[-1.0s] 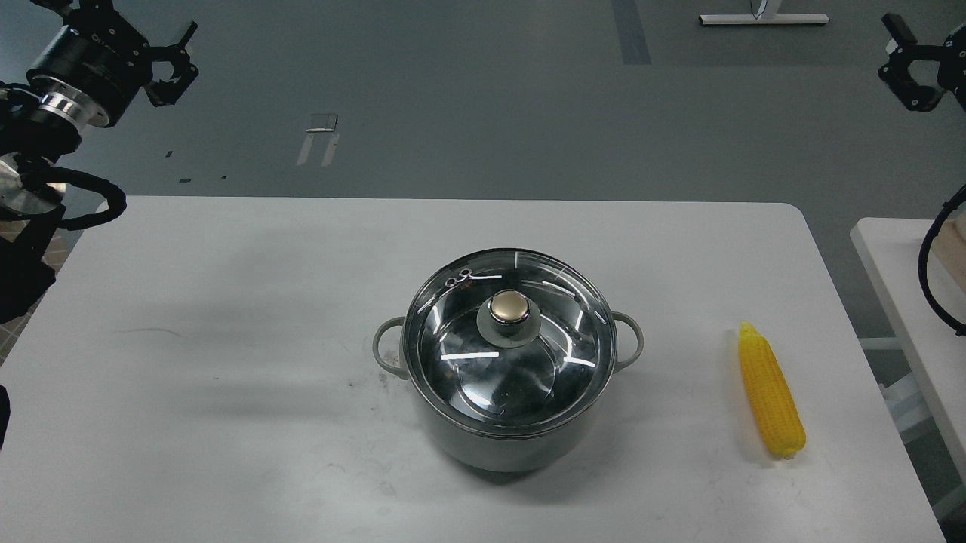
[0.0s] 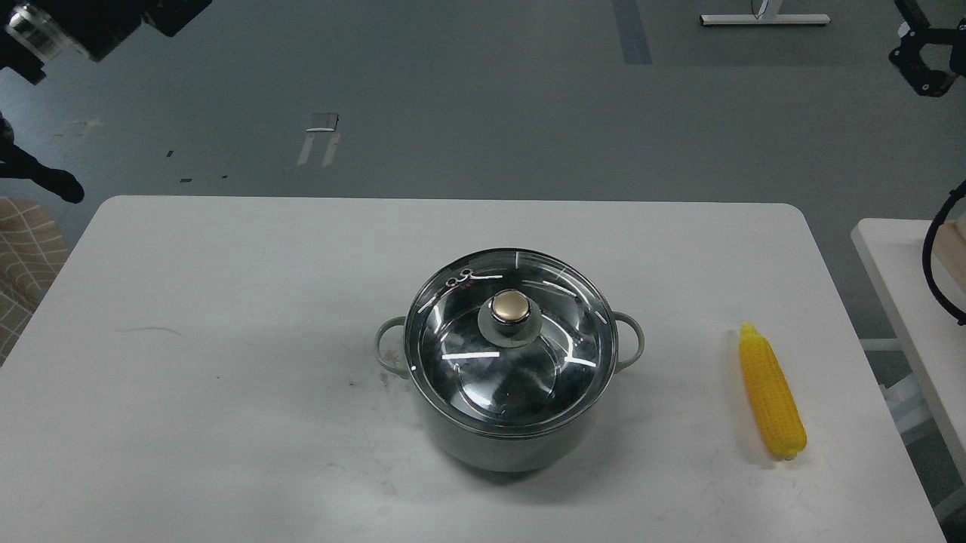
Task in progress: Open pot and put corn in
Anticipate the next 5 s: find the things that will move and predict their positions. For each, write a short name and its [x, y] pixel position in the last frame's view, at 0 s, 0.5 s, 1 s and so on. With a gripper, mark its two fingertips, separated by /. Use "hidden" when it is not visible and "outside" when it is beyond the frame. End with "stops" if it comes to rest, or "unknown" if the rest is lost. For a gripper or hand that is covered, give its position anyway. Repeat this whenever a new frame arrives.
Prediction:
glass pot lid: [509, 341] [509, 341] [509, 341] [509, 341] [509, 341] [509, 341] [516, 318] [410, 265] [246, 273] [183, 340] [188, 359]
robot's left gripper: outside [508, 162]/[468, 126] [542, 307]/[518, 246] [535, 337]/[512, 284] [534, 333]/[510, 283] [530, 326]/[512, 291] [532, 316]/[522, 295] [445, 207]/[433, 186] [222, 239]/[205, 227] [186, 314]/[167, 307] [196, 338]/[162, 326]
robot's right gripper: outside outside outside outside outside outside outside outside outside/[939, 1] outside/[936, 4] outside/[929, 16]

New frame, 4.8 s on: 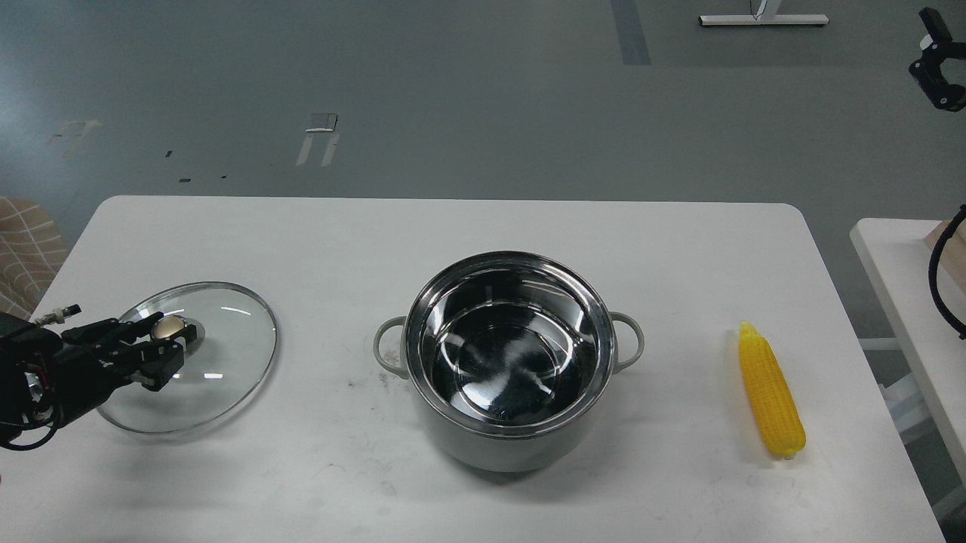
yellow corn cob: [771, 392] [771, 392] [771, 392] [771, 392] [771, 392] [773, 390] [770, 307] [658, 244] [526, 299] [521, 337] [509, 370]
robot's left gripper: [194, 331]/[165, 320] [196, 327]/[147, 316] [204, 50]/[188, 82] outside outside outside outside outside outside outside outside
robot's right gripper: outside/[931, 13] outside/[926, 21] outside/[939, 29] [815, 212]/[870, 222] [751, 373]/[807, 362] [751, 396]/[767, 393] [780, 313]/[780, 313] [549, 212]/[549, 212] [501, 328]/[533, 302] [496, 336]/[542, 299] [520, 17]/[564, 42]

